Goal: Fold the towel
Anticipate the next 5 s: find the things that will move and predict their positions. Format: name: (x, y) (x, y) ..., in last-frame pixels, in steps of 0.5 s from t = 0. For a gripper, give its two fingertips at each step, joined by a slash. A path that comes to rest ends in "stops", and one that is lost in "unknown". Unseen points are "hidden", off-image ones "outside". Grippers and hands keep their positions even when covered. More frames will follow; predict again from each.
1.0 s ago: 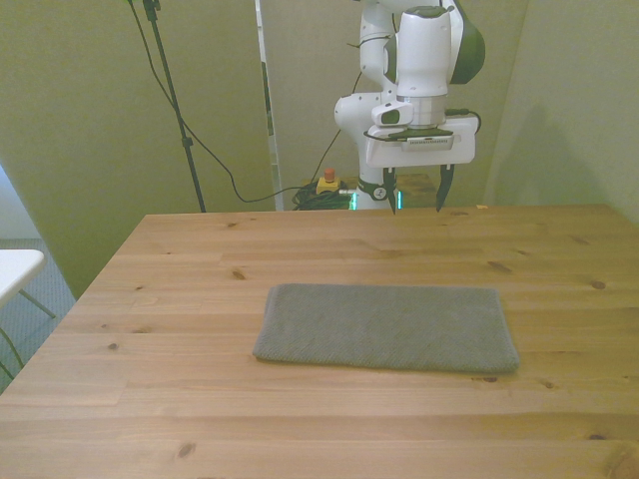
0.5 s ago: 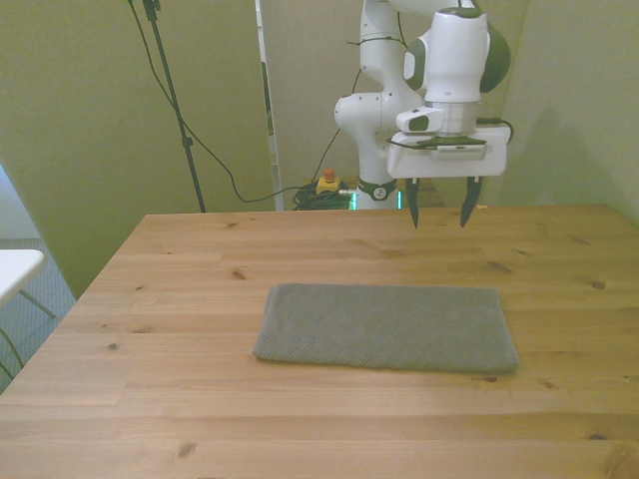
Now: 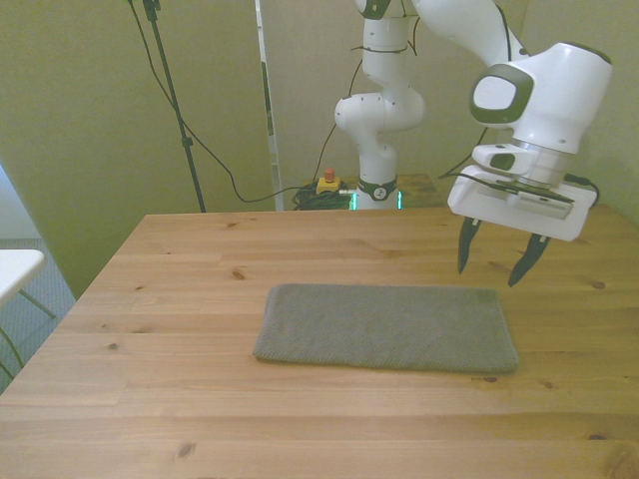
grey towel: (385, 327) (385, 327) (385, 327) (385, 327) (380, 325) (374, 324) (374, 322) (354, 318) (321, 309) (318, 314) (315, 317)
gripper: (462, 269)/(509, 281) (470, 297)/(514, 313) (458, 301)/(499, 320) (436, 300)/(477, 322) (436, 304)/(463, 319) (443, 310)/(452, 315) (449, 299)/(450, 300) (407, 283)/(408, 283) (342, 255)/(343, 256) (329, 274)/(330, 274) (316, 278)/(326, 279)

